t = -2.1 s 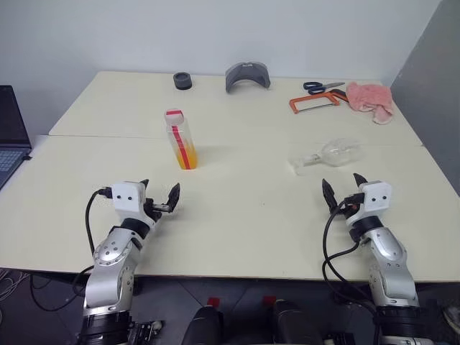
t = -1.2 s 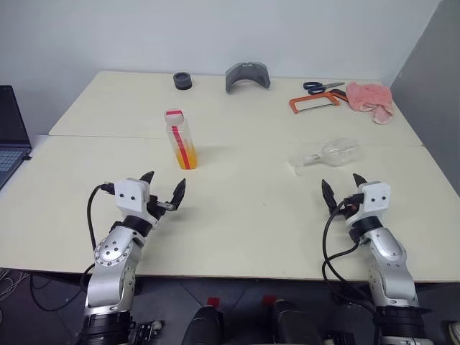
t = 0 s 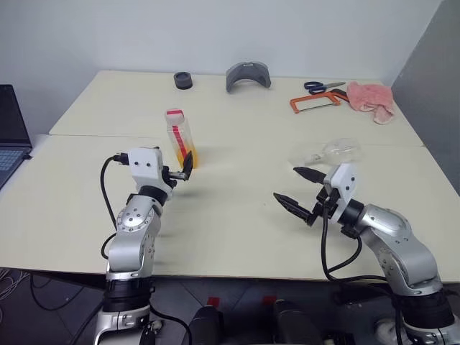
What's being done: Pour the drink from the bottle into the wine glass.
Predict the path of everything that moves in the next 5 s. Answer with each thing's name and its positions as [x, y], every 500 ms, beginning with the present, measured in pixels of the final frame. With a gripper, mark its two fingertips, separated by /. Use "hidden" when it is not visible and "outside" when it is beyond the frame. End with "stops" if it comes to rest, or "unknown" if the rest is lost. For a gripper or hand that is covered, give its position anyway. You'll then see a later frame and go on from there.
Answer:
clear bottle of orange drink: [182, 142] [182, 142] [182, 142] [182, 142] [182, 142] [184, 141] [190, 141] [220, 149] [265, 171] [281, 180] [282, 183]
white bottle cap with red tape: [174, 116] [174, 116] [174, 116] [174, 116] [174, 116] [177, 115] [183, 115] [215, 122] [264, 144] [284, 156] [287, 159]
left gripper: [158, 147]/[191, 150] [159, 135]/[192, 138] [161, 124]/[195, 127] [163, 121]/[197, 123] [164, 119]/[196, 122] [168, 119]/[193, 121] [175, 121]/[197, 123] [210, 129]/[231, 134] [264, 151]/[280, 163] [287, 159]/[296, 179] [289, 163]/[296, 184]
right gripper: [273, 193]/[293, 168] [268, 190]/[286, 164] [263, 187]/[282, 160] [261, 184]/[279, 157] [261, 184]/[279, 156] [261, 183]/[279, 156] [261, 183]/[280, 156] [265, 179]/[285, 152] [271, 175]/[293, 147] [263, 165]/[285, 141] [267, 161]/[280, 146]

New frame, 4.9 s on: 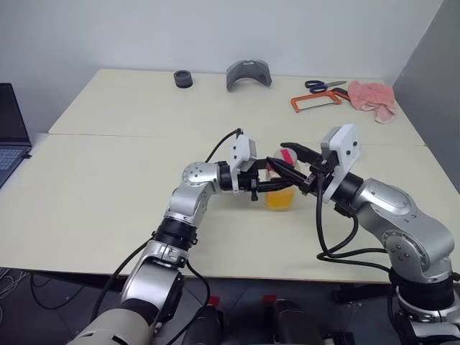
clear bottle of orange drink: [282, 182] [285, 188] [282, 185] [282, 185] [283, 185] [283, 185] [284, 185] [284, 186] [285, 189] [286, 191] [284, 185]
white bottle cap with red tape: [286, 157] [290, 165] [286, 160] [286, 160] [287, 161] [288, 162] [290, 163] [290, 166] [292, 170] [293, 171] [290, 164]
left gripper: [287, 162]/[295, 182] [295, 170]/[302, 190] [290, 165]/[297, 186] [290, 165]/[297, 185] [290, 166]/[298, 186] [291, 166]/[299, 186] [293, 167]/[300, 186] [294, 169]/[301, 189] [296, 173]/[301, 194] [296, 175]/[302, 195] [292, 168]/[300, 188]
right gripper: [266, 157]/[280, 144] [273, 175]/[277, 155] [264, 166]/[290, 142] [271, 160]/[296, 144] [269, 164]/[290, 149] [267, 169]/[293, 150] [267, 170]/[299, 148] [271, 163]/[296, 147] [276, 172]/[287, 156] [277, 179]/[287, 154] [273, 172]/[297, 141]

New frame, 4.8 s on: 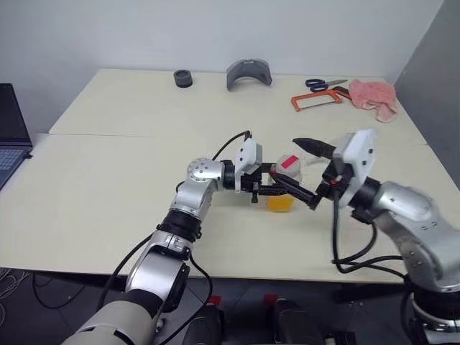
right gripper: [269, 172]/[292, 140] [279, 171]/[305, 141] [291, 171]/[319, 144] [291, 172]/[319, 145] [278, 171]/[305, 142] [280, 171]/[307, 143] [282, 171]/[310, 144] [281, 177]/[308, 149] [279, 185]/[304, 155] [276, 184]/[301, 154] [274, 175]/[298, 148]

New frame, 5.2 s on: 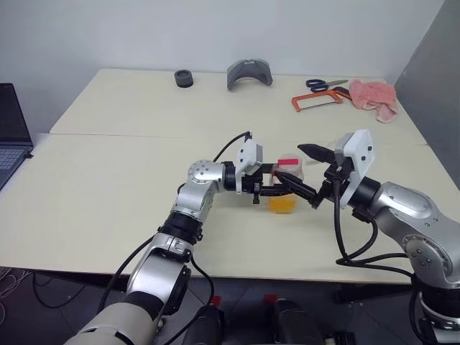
clear bottle of orange drink: [285, 186] [284, 183] [284, 187] [272, 175] [215, 145] [179, 139] [165, 138] [162, 138] [163, 138] [160, 139] [158, 139]
white bottle cap with red tape: [290, 165] [290, 158] [303, 143] [340, 209] [347, 223] hidden hidden hidden hidden [348, 222] [348, 222]
left gripper: [293, 168]/[301, 189] [291, 165]/[299, 184] [293, 170]/[300, 190] [276, 158]/[288, 175] [210, 128]/[228, 136] [168, 126]/[193, 129] [152, 130]/[183, 133] [146, 149]/[178, 152] [178, 177]/[203, 188] [218, 182]/[233, 206] [235, 181]/[245, 209]
right gripper: [273, 172]/[297, 146] [275, 161]/[289, 147] [288, 147]/[305, 132] [328, 204]/[348, 199] [301, 196]/[324, 177] [252, 186]/[273, 161] [225, 182]/[246, 157] [226, 190]/[246, 167] [263, 193]/[284, 183] [301, 166]/[308, 173] [304, 151]/[309, 160]

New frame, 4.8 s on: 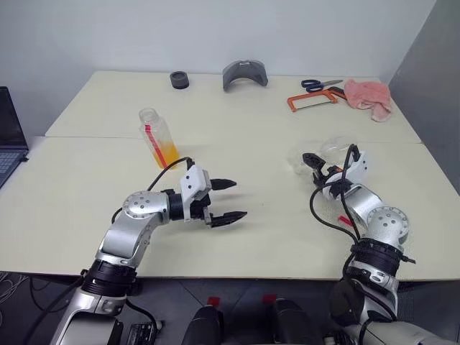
clear wine glass: [325, 154] [323, 153] [322, 145] [309, 147] [288, 150] [266, 148] [244, 146] [241, 146] [244, 146] stops
left gripper: [237, 183]/[247, 213] [231, 177]/[243, 205] [225, 176]/[237, 203] [222, 179]/[234, 206] [215, 178]/[229, 203] [203, 172]/[222, 195] [192, 166]/[215, 186] [165, 170]/[192, 184] [137, 165]/[167, 173] [137, 146]/[167, 154] [145, 133]/[173, 143]
right gripper: [303, 155]/[308, 162] [306, 147]/[311, 157] [305, 144]/[308, 152] [293, 155]/[297, 158] [273, 164]/[282, 162] [251, 167]/[265, 160] [229, 170]/[248, 158] [232, 190]/[250, 169] [236, 207]/[252, 178] [230, 207]/[246, 175] [230, 205]/[246, 172]

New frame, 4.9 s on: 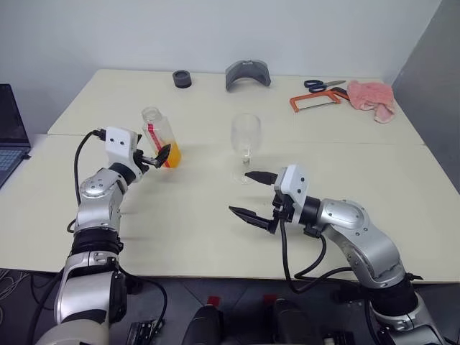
clear bottle of orange drink: [162, 138] [173, 136] [186, 128] [208, 108] [217, 101] [222, 93] [222, 88] [221, 87] [220, 86] [219, 82] [218, 77]
left gripper: [142, 134]/[170, 144] [160, 130]/[183, 138] [181, 118]/[199, 127] [209, 94]/[220, 112] [223, 89]/[224, 109] [228, 80]/[225, 102] [228, 75]/[224, 98] [228, 74]/[223, 96] [228, 73]/[223, 96] [228, 72]/[223, 94] [228, 69]/[223, 91]
right gripper: [229, 207]/[244, 174] [237, 195]/[254, 163] [247, 181]/[268, 151] [258, 156]/[283, 134] [262, 158]/[286, 136] [265, 161]/[289, 139] [266, 163]/[289, 142] [266, 164]/[289, 143] [265, 165]/[288, 143] stops

